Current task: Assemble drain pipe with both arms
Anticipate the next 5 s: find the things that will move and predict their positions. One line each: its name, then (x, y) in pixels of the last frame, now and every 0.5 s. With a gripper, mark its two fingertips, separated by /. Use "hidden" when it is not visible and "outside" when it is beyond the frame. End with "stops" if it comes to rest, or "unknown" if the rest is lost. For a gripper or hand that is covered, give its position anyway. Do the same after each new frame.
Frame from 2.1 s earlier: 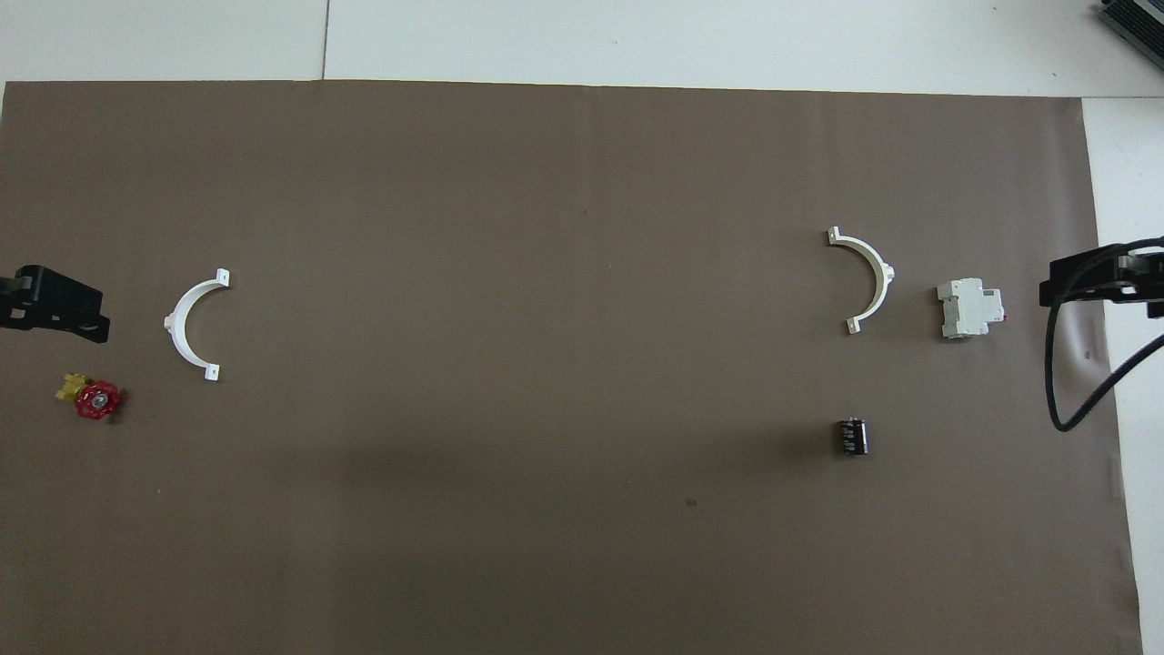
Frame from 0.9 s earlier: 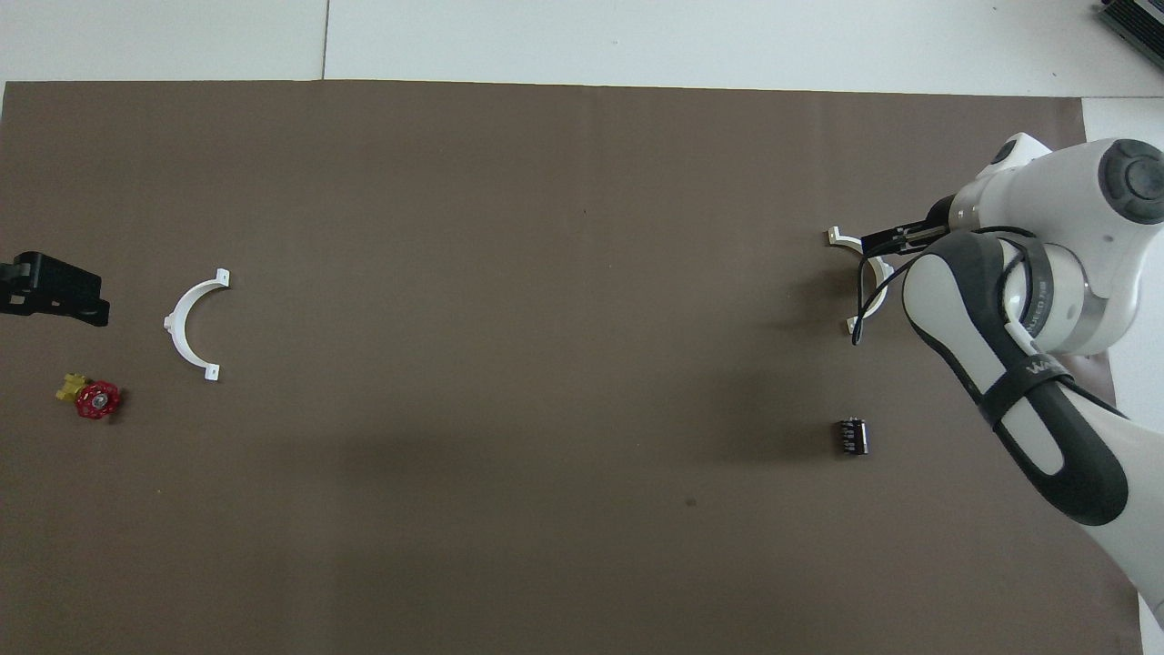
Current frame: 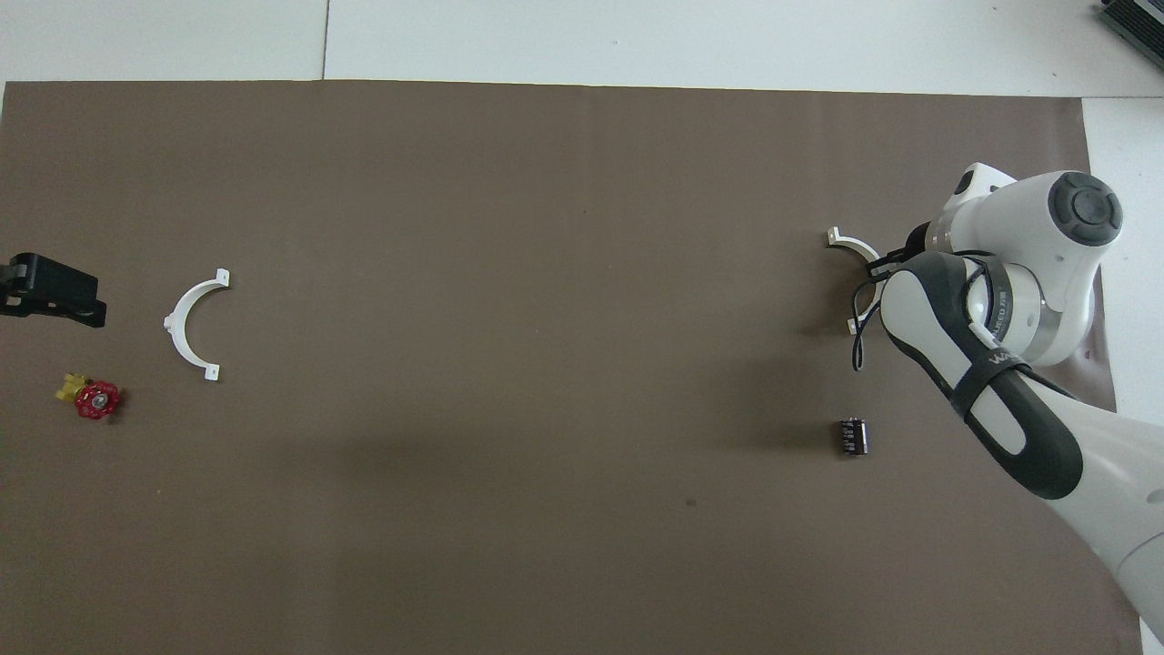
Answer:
white half-ring pipe clamp: (862, 280) (819, 254) (687, 289) (587, 316) (576, 322) (570, 329) stops
robot's left gripper: (90, 313)/outside (90, 314)/outside (91, 314)/outside (91, 314)/outside (91, 314)/outside (91, 314)/outside (91, 314)/outside (86, 306)/outside (110, 297)/(24, 316) (174, 313)/(109, 345) (177, 328)/(117, 365)
robot's right gripper: (886, 264)/(873, 268) (839, 244)/(826, 246) (663, 283)/(649, 286) (613, 311)/(600, 313) (601, 316)/(588, 317) (596, 320)/(582, 322) (606, 310)/(561, 316) (783, 245)/(703, 238) (1033, 259)/(942, 246) (1154, 312)/(1058, 296) (1116, 315)/(1014, 303)

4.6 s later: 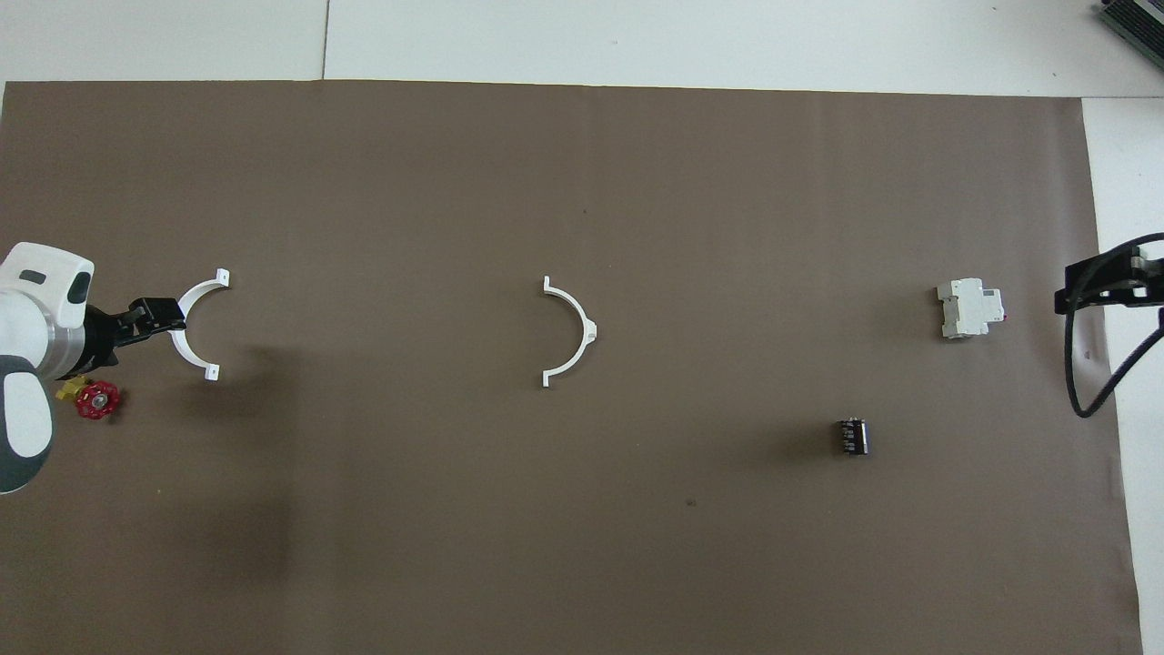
white half-ring pipe clamp: (196, 324) (196, 324) (196, 324) (196, 324) (196, 324) (197, 325) (203, 326) (299, 304) (414, 280) (490, 313) (500, 320)
robot's left gripper: (172, 320)/(108, 353) (185, 329)/(125, 365) (217, 342)/(158, 374) (193, 327)/(133, 358) (205, 330)/(147, 360) (193, 338)/(170, 349) (184, 341)/(179, 342) (260, 301)/(255, 303) (415, 303)/(412, 306) (483, 334)/(480, 338) (495, 340)/(492, 343)
robot's right gripper: (1162, 319)/(1065, 303) (1112, 316)/(1010, 304) (1139, 309)/(1035, 300) stops

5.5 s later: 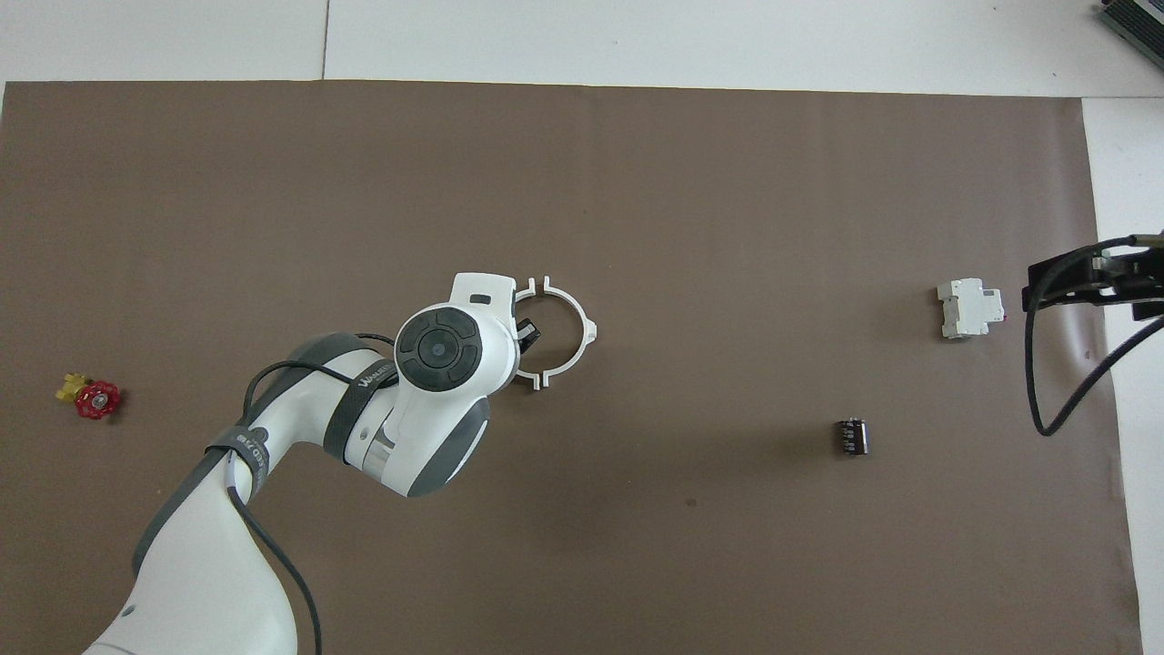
robot's left gripper: (505, 354)/(502, 357) (506, 352)/(503, 355) (506, 347)/(502, 350) (504, 346)/(500, 349) (506, 348)/(502, 351) (509, 346)/(506, 349) (510, 347)/(507, 350) (514, 349)/(510, 352) (526, 338)/(495, 362) (534, 330)/(485, 369) (521, 329)/(470, 366)

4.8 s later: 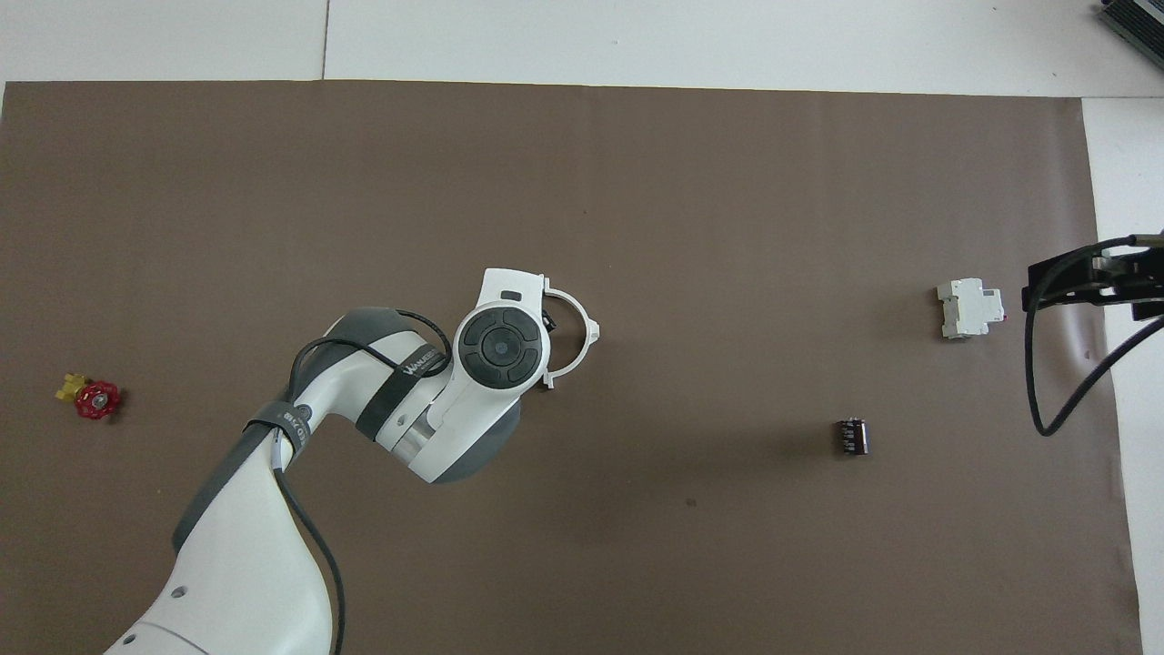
robot's left gripper: (527, 331)/(477, 369) (503, 301)/(450, 342) (361, 291)/(280, 329) (22, 331)/outside outside (31, 373)/outside (22, 365)/outside (108, 352)/outside (97, 348)/outside (95, 341)/outside (101, 333)/outside

